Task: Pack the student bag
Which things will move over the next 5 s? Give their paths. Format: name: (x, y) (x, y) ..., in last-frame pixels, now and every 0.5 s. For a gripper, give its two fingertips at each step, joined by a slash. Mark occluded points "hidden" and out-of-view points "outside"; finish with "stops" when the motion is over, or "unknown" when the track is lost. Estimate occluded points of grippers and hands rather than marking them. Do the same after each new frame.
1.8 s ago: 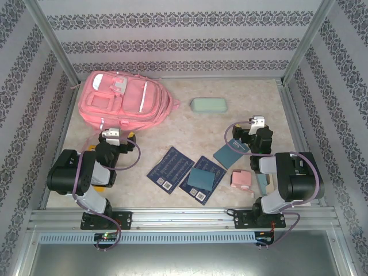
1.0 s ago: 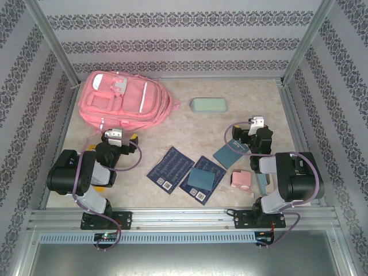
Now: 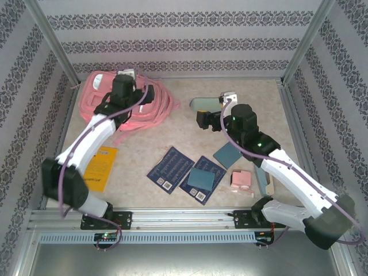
pink backpack: (126, 101) (128, 101) (131, 101) (135, 102) (159, 110) (172, 128) (171, 138) (171, 138) (166, 136) (161, 134) (161, 134)
mint green pencil case: (209, 105) (209, 105) (209, 105) (209, 105) hidden (219, 105) stops
small teal wallet: (201, 179) (201, 179) (201, 179) (201, 179) (201, 179) (200, 181) (198, 182) (198, 183) (196, 184) stops
robot's left gripper: (126, 91)/(148, 89) (140, 93)/(153, 90) (145, 98)/(153, 96) (151, 94)/(151, 94) (174, 91)/(174, 91) (188, 131)/(188, 131) (175, 122)/(183, 134) (182, 117)/(193, 119) (172, 124)/(186, 124) (171, 136)/(184, 136) (175, 142)/(186, 147)
robot's right gripper: (199, 112)/(220, 107) (192, 130)/(205, 129) (195, 131)/(205, 131) (201, 129)/(209, 130) (223, 120)/(234, 123) (228, 126)/(239, 133) (215, 133)/(225, 139) (216, 141)/(224, 146) (200, 147)/(206, 149) (209, 141)/(215, 144) (212, 134)/(220, 138)

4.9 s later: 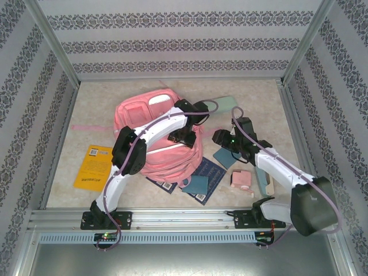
pink backpack: (161, 134) (161, 134) (161, 135) (162, 132) (165, 127) (170, 116) (165, 118) (161, 118) (161, 118) (162, 118) (164, 117)
mint green pencil case: (219, 105) (219, 105) (219, 105) hidden hidden hidden (230, 111) (230, 111) (230, 111) (230, 111) (233, 111)
robot's left gripper: (174, 142)/(186, 146) (179, 145)/(179, 146) (177, 139)/(177, 139) (177, 139)/(177, 139) (167, 124)/(168, 124) (159, 112)/(159, 112) (147, 124)/(147, 124) (148, 125)/(148, 125) (150, 124)/(151, 124) (151, 126)/(151, 126) (150, 115)/(153, 116)
robot's right gripper: (215, 137)/(222, 141) (207, 126)/(214, 130) (196, 113)/(207, 117) (190, 118)/(197, 121) (195, 99)/(195, 100) (207, 124)/(207, 125) (189, 144)/(198, 145) (188, 116)/(197, 119) (177, 104)/(186, 105) (177, 111)/(179, 111) (185, 108)/(186, 108)

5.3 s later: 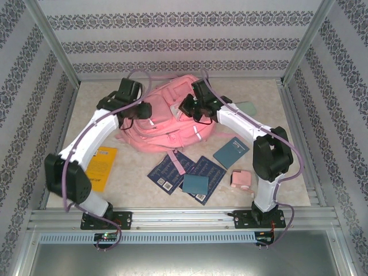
robot's left gripper: (140, 111)/(148, 111) (155, 154)/(165, 155) (162, 152)/(172, 153) (163, 147)/(174, 146) (165, 147)/(167, 147) (165, 149)/(166, 149) (166, 151)/(169, 151) (168, 151)/(170, 151) stops
robot's right gripper: (181, 109)/(181, 109) (178, 104)/(178, 105) (176, 106)/(177, 107) (175, 109)/(175, 109) (174, 111)/(175, 111) (177, 114)/(178, 115) (179, 116)/(179, 117) (181, 116)/(181, 116) (182, 116)/(183, 116) (195, 105)/(203, 114) (195, 136)/(203, 144)

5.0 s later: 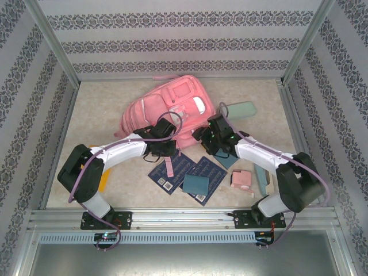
pink backpack: (168, 114) (167, 113) (169, 111) (174, 109) (174, 108) (171, 109) (173, 108) (173, 108) (174, 110) (173, 112) (166, 116)
robot's left gripper: (170, 151)/(171, 151) (171, 152)/(171, 152) (168, 149)/(168, 149) (155, 144)/(155, 144) (151, 143)/(151, 143) (160, 137)/(160, 137) (168, 137)/(168, 137) (168, 139)/(168, 139) (158, 142)/(158, 141) (146, 147)/(146, 147) (152, 155)/(152, 155)
robot's right gripper: (195, 136)/(202, 145) (189, 137)/(191, 141) (193, 134)/(193, 135) (199, 125)/(199, 125) (200, 108)/(203, 115) (194, 111)/(201, 118) (176, 124)/(182, 133) (177, 128)/(177, 129) (184, 128)/(184, 129) (189, 123)/(189, 124) (194, 119)/(201, 123)

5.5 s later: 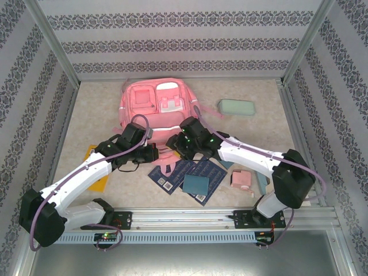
pink backpack: (160, 120) (160, 120) (161, 118) (161, 115) (161, 112) (162, 109) (163, 111) (164, 114) stops
robot's left gripper: (158, 155)/(158, 155) (157, 155)/(157, 155) (155, 153)/(155, 153) (143, 150)/(143, 150) (133, 142)/(133, 142) (128, 131)/(128, 131) (119, 132)/(124, 127) (150, 139)/(160, 140) (172, 122)/(181, 127) (173, 127)/(177, 130) (176, 123)/(176, 123)
robot's right gripper: (168, 146)/(175, 152) (167, 146)/(169, 150) (173, 144)/(173, 144) (179, 139)/(179, 139) (185, 131)/(185, 131) (186, 129)/(187, 129) (183, 135)/(187, 138) (202, 134)/(213, 137) (207, 139)/(217, 142) stops

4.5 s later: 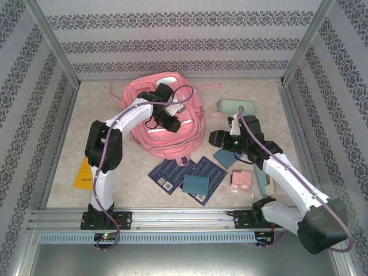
pink backpack: (164, 114) (163, 116) (162, 118) (161, 119) (158, 121) (155, 125) (153, 126) (153, 126) (152, 126) (149, 124) (149, 124)
robot's left gripper: (174, 128)/(177, 130) (176, 122)/(176, 122) (175, 115)/(175, 115) (174, 118)/(174, 118) (171, 120)/(177, 121) (173, 129)/(183, 136) (159, 120)/(173, 127) (173, 132)/(186, 140) (183, 135)/(183, 135) (175, 131)/(175, 131) (174, 128)/(174, 128)
robot's right gripper: (209, 138)/(218, 141) (209, 138)/(217, 142) (202, 125)/(207, 133) (193, 114)/(196, 123) (190, 118)/(190, 119) (189, 120)/(189, 121) (189, 119)/(189, 120) (189, 119)/(189, 120) (188, 118)/(189, 121) (203, 114)/(213, 122) (224, 148)/(241, 153)

